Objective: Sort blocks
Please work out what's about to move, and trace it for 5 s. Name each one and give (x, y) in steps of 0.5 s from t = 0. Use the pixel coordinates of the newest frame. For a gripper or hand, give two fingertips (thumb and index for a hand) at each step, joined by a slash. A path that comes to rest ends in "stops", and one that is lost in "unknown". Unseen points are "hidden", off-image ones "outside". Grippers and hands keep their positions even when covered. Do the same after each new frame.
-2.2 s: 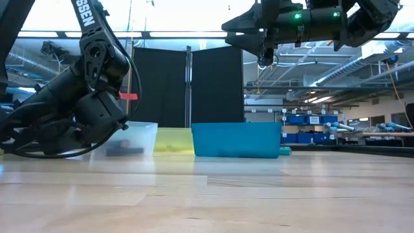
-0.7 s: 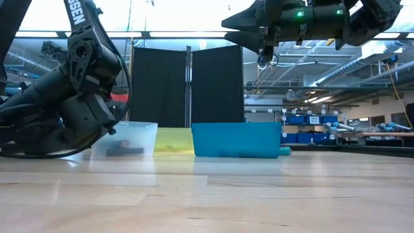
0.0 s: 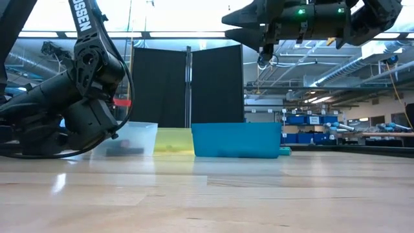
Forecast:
yellow block: hidden hidden hidden hidden hidden hidden (17, 154) (59, 154) (69, 154) stops
clear plastic bin: (124, 138) (124, 138) (124, 138) (124, 138) (124, 138) (124, 138) (124, 138) (132, 138) stops
robot's left gripper: outside outside outside outside outside outside (10, 152)/outside (79, 146)/(46, 156) (95, 129)/(88, 142) (74, 139)/(86, 157) (54, 163)/(81, 173)

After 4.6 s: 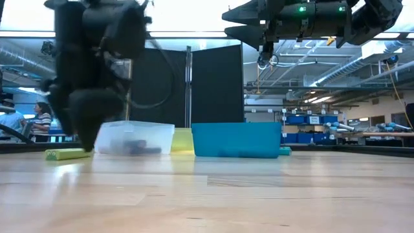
yellow block: (69, 154) (73, 154) (77, 154) (108, 141) (139, 129) (169, 116) hidden hidden hidden hidden hidden
robot's left gripper: (71, 136)/(87, 152) (57, 165)/(82, 173) (70, 163)/(77, 164) (128, 62)/(133, 59) (163, 85)/(168, 83) (169, 118)/(175, 116) (162, 105)/(179, 97) (161, 91)/(176, 84) (160, 91)/(173, 88) (155, 97)/(168, 95) (153, 99)/(167, 95)
robot's right gripper: (222, 18)/(224, 31) (221, 22)/(224, 34) (221, 22)/(225, 35) (222, 22)/(226, 34) (223, 28)/(228, 39) (227, 43)/(232, 52) (234, 75)/(242, 81) (263, 108)/(274, 111) (268, 141)/(288, 144) (278, 155)/(296, 155) (282, 153)/(289, 153)

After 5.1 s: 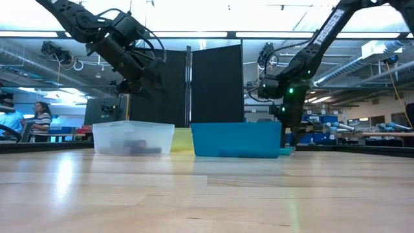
teal block: (286, 150) (256, 101) (231, 80) hidden hidden hidden hidden hidden hidden hidden hidden
human hand: outside outside outside outside outside outside outside outside outside (52, 0)/(154, 115) (10, 12)/(129, 155)
robot's left gripper: (153, 99)/(167, 95) (163, 93)/(176, 83) (167, 90)/(180, 77) (170, 88)/(184, 74) (172, 86)/(185, 72) (195, 83)/(207, 71) (212, 101)/(225, 98) (222, 128)/(234, 128) (223, 132)/(233, 133) (224, 137)/(230, 139) (221, 143)/(224, 145)
robot's right gripper: (281, 150)/(289, 150) (247, 89)/(251, 91) (228, 92)/(234, 98) (234, 64)/(243, 71) (266, 70)/(274, 76) (269, 83)/(277, 88) (270, 85)/(276, 88) (270, 84)/(275, 88) (266, 77)/(271, 82) (265, 75)/(270, 81) (264, 74)/(270, 80)

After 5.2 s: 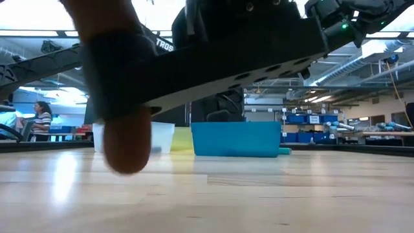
human hand: (0, 19)/(127, 170) (0, 19)/(126, 167) (0, 52)/(101, 177) (0, 84)/(75, 187) outside (26, 58)/(171, 114) (55, 100)/(168, 141) (59, 135)/(162, 159) (62, 170)/(157, 176) (53, 205)/(147, 194) (54, 222)/(141, 208)
robot's right gripper: (263, 72)/(268, 78) (262, 71)/(267, 76) (262, 70)/(267, 76) (261, 68)/(266, 74) (260, 65)/(265, 71) stops

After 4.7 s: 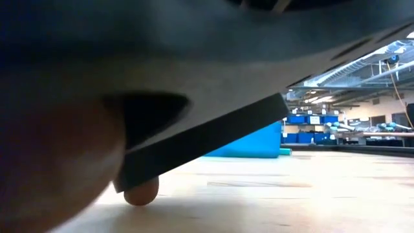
human hand: (42, 220)/(140, 202) (61, 223)/(141, 212) (97, 152)/(164, 188) outside outside outside outside outside outside outside outside
robot's left gripper: (223, 151)/(226, 150) (224, 151)/(226, 151) (226, 150)/(227, 150) (231, 143)/(232, 143) (235, 122)/(235, 119) (229, 108)/(226, 102) (225, 119)/(225, 109) (226, 70)/(227, 61) (197, 20)/(197, 13) outside outside
robot's right gripper: (259, 63)/(263, 69) (258, 62)/(263, 68) (258, 61)/(263, 68) (258, 61)/(263, 67) (258, 60)/(263, 66) (258, 58)/(262, 64) (265, 57)/(271, 63) (290, 106)/(296, 109) (293, 136)/(298, 135) (287, 155)/(291, 154) (282, 157)/(285, 156)

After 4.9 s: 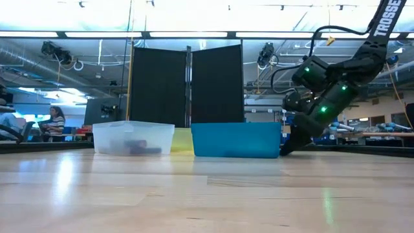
teal block: hidden hidden (274, 124) (267, 95) (260, 74) (249, 85) (239, 98) hidden hidden hidden hidden
robot's left gripper: outside outside outside (126, 23)/(129, 16) (146, 54)/(150, 45) (155, 58)/(159, 51) (157, 64)/(162, 58) (155, 64)/(159, 57) (142, 75)/(148, 72) (140, 83)/(140, 83) (115, 75)/(116, 75)
robot's right gripper: (282, 158)/(285, 156) (285, 152)/(287, 152) (284, 124)/(288, 125) (269, 85)/(270, 88) (270, 75)/(269, 80) (255, 86)/(255, 90) (248, 100)/(248, 104) (247, 86)/(252, 94) (265, 96)/(265, 96) (282, 125)/(282, 125) (286, 88)/(286, 89)

